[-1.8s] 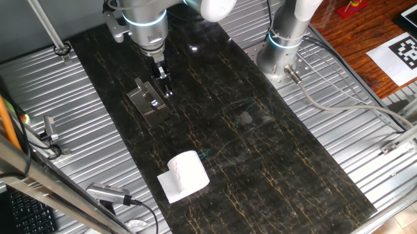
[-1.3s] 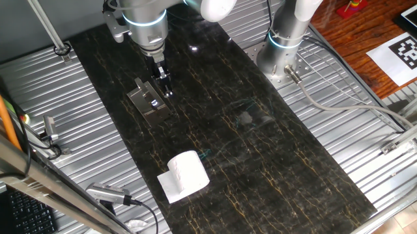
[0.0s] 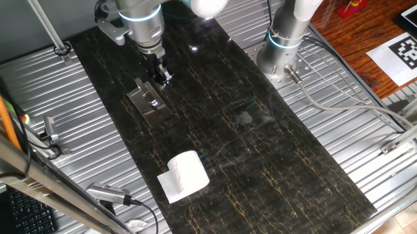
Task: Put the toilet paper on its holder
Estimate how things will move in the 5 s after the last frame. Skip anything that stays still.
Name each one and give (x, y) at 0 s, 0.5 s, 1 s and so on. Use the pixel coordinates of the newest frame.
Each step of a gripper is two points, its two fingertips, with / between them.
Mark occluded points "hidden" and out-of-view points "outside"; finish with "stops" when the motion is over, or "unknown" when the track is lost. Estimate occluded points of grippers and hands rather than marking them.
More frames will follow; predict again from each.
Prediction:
gripper: (161, 88)/(161, 88) (161, 89)/(161, 89) (162, 89)/(162, 89) (162, 89)/(162, 89) (161, 89)/(161, 89) (162, 89)/(162, 89) (161, 89)/(161, 89) (162, 90)/(162, 90) (172, 114)/(170, 113) (192, 140)/(181, 139) (201, 143)/(179, 145)

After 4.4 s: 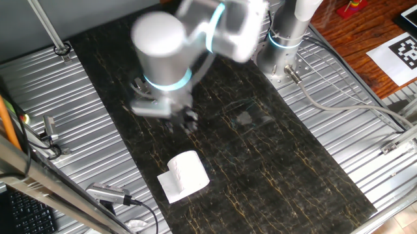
gripper: (183, 130)/(176, 130) (198, 144)/(181, 145) (202, 141)/(178, 144) (202, 141)/(178, 144) (202, 140)/(179, 144) (202, 139)/(179, 145) (202, 154)/(173, 162) (203, 161)/(173, 171) (202, 163)/(174, 174) (203, 166)/(175, 176) (203, 167)/(175, 178)

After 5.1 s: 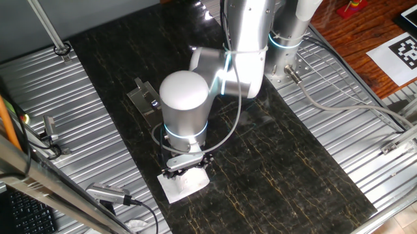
white toilet paper roll: (188, 172) (188, 172) (188, 172) (187, 171) (186, 165) (184, 157) (182, 152) stops
gripper: (203, 167)/(175, 178) (204, 169)/(176, 180) (204, 170)/(178, 180) (201, 170)/(179, 179) (199, 161)/(176, 169) (196, 152)/(174, 160) (192, 143)/(170, 152) stops

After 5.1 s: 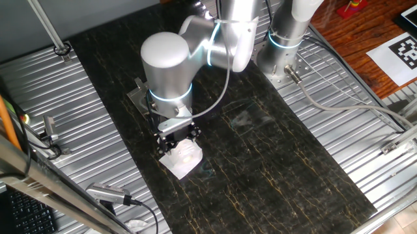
white toilet paper roll: (181, 151) (179, 146) (177, 139) (174, 130) (172, 124) stops
gripper: (191, 142)/(170, 153) (188, 138)/(168, 149) (185, 130)/(166, 140) (183, 121)/(164, 131) (181, 113)/(162, 124) (180, 112)/(162, 122) (180, 113)/(162, 123) (181, 113)/(162, 122) (180, 113)/(161, 123) stops

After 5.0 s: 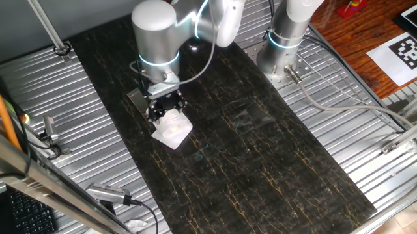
white toilet paper roll: (170, 122) (168, 119) (166, 115) (164, 110) (164, 109) (164, 106) (165, 104) stops
gripper: (177, 114)/(159, 124) (175, 111)/(156, 121) (173, 106)/(155, 116) (171, 100)/(153, 111) (171, 98)/(153, 108) (170, 96)/(153, 106) (171, 95)/(154, 104) stops

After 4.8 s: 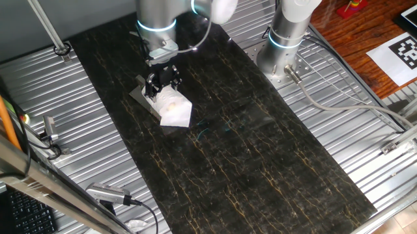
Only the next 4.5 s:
white toilet paper roll: (167, 102) (167, 103) (166, 101) (162, 95) (161, 93) (160, 93) (159, 93) (161, 94) stops
gripper: (172, 93)/(155, 102) (171, 94)/(154, 103) (169, 90)/(153, 100) (167, 84)/(151, 94) (166, 83)/(150, 92) (166, 83)/(151, 92) (164, 84)/(149, 94) (166, 81)/(147, 92) (166, 83)/(144, 93) (168, 85)/(147, 92)

